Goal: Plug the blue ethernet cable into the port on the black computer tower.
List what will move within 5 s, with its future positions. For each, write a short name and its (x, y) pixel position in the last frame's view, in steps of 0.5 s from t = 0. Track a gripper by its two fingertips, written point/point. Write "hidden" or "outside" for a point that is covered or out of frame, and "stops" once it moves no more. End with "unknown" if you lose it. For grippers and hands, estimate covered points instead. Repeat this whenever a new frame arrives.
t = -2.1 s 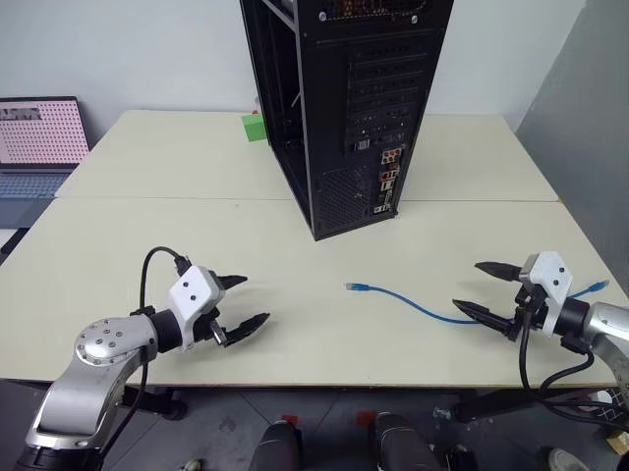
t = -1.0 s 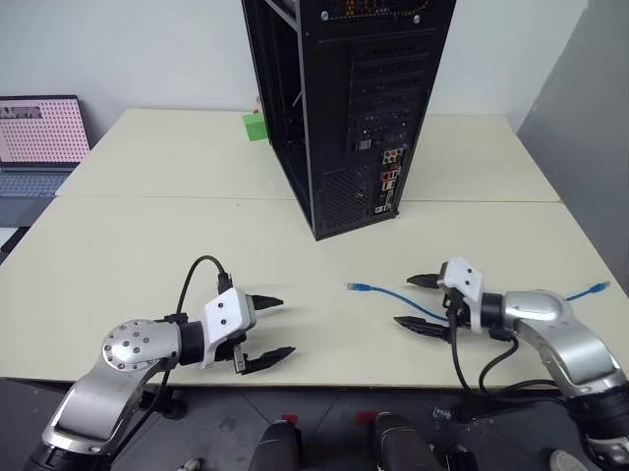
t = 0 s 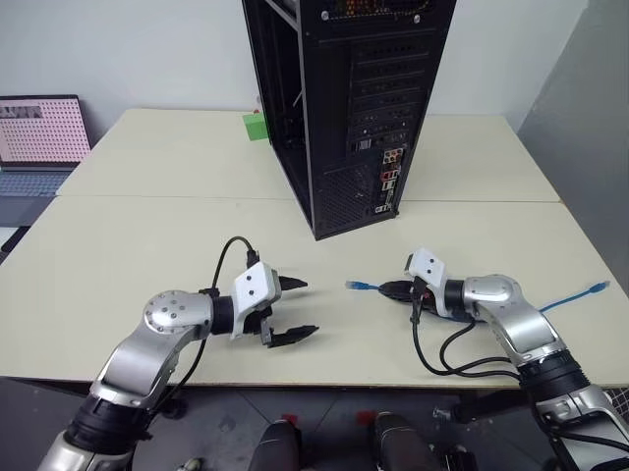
blue ethernet cable: (478, 313) (455, 314) (453, 316) (451, 318) (452, 318) (454, 317) (456, 317) (456, 317) (456, 310) (464, 277) (463, 275)
left gripper: (308, 285)/(319, 328) (325, 275)/(332, 317) (331, 289)/(332, 305) (330, 294)/(331, 304) (334, 290)/(333, 299) (339, 282)/(337, 291) (344, 275)/(341, 284) (345, 270)/(341, 283) (338, 254)/(342, 275) (316, 216)/(352, 238) (315, 211)/(355, 236)
right gripper: (379, 286)/(378, 290) (361, 291)/(360, 296) (361, 295)/(360, 301) (358, 295)/(357, 304) (357, 287)/(353, 305) (358, 277)/(348, 303) (357, 271)/(344, 298) (349, 276)/(343, 287) (357, 260)/(354, 266) (399, 190)/(392, 195) (398, 187)/(391, 192)

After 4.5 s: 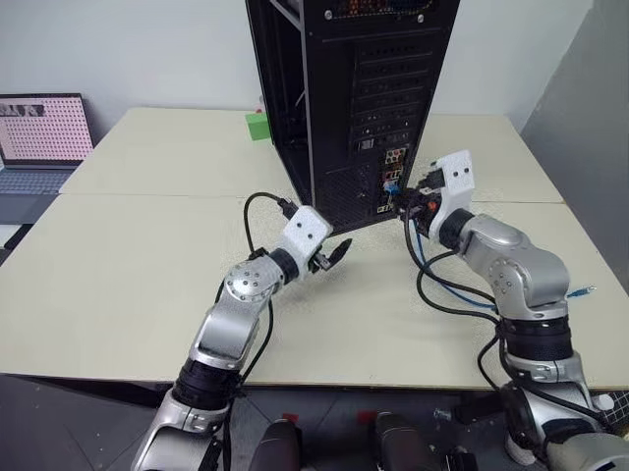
left gripper: (316, 216)/(352, 238) (315, 211)/(355, 236) (314, 207)/(358, 233) (313, 203)/(361, 231) stops
right gripper: (399, 190)/(392, 195) (398, 187)/(391, 192) (396, 183)/(390, 188) (395, 180)/(389, 186) (394, 180)/(388, 186) (394, 179)/(388, 184) (395, 179)/(389, 184) (396, 179)/(390, 185) (395, 176)/(389, 182) stops

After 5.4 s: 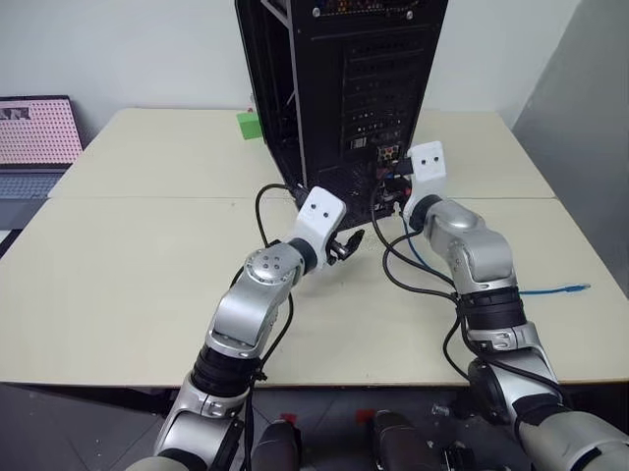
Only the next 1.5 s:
left gripper: (314, 201)/(364, 230) (314, 196)/(365, 225) (313, 196)/(363, 225) (298, 199)/(342, 227)
right gripper: (389, 173)/(383, 181) (384, 171)/(377, 180) (383, 170)/(376, 181) (407, 178)/(382, 193)

